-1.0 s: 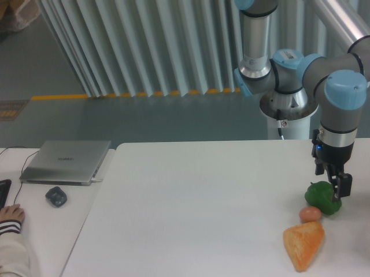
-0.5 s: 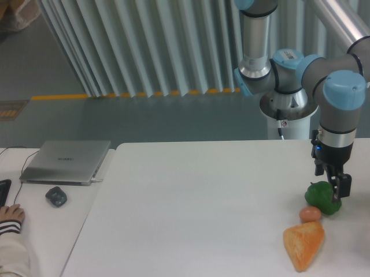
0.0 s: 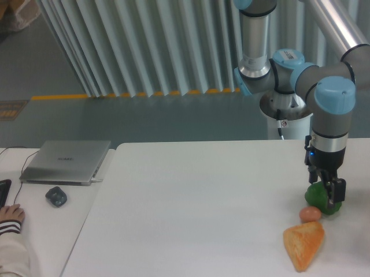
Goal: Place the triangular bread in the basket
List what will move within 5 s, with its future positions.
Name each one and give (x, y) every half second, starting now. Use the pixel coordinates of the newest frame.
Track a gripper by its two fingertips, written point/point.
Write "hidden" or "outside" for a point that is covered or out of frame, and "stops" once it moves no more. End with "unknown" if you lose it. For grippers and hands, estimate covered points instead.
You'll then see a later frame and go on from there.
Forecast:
orange triangular bread: (304, 244) (304, 244) (304, 244) (304, 244) (304, 244) (302, 244) (302, 243) (305, 233) (312, 216) (333, 207) (363, 205)
brown egg: (310, 215) (310, 215) (310, 215) (310, 215) (310, 215) (310, 215) (310, 215) hidden hidden (312, 223) (313, 232)
gripper: (331, 206)/(316, 183) (324, 217)/(297, 198) (328, 221)/(297, 207) (307, 236)/(278, 222) (310, 241)/(281, 226) (311, 243)/(289, 233) (308, 240)/(294, 234) (311, 232)/(296, 226) (318, 212)/(305, 203) (334, 204)/(322, 193) outside/(361, 193)

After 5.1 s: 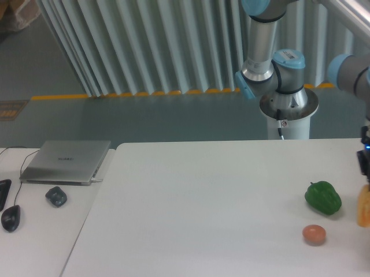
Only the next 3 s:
brown egg: (314, 234) (314, 239) (313, 232) (312, 226) (312, 225) (313, 230) (314, 235)
gripper: outside outside outside outside outside outside/(356, 191) (335, 209)/(318, 184)

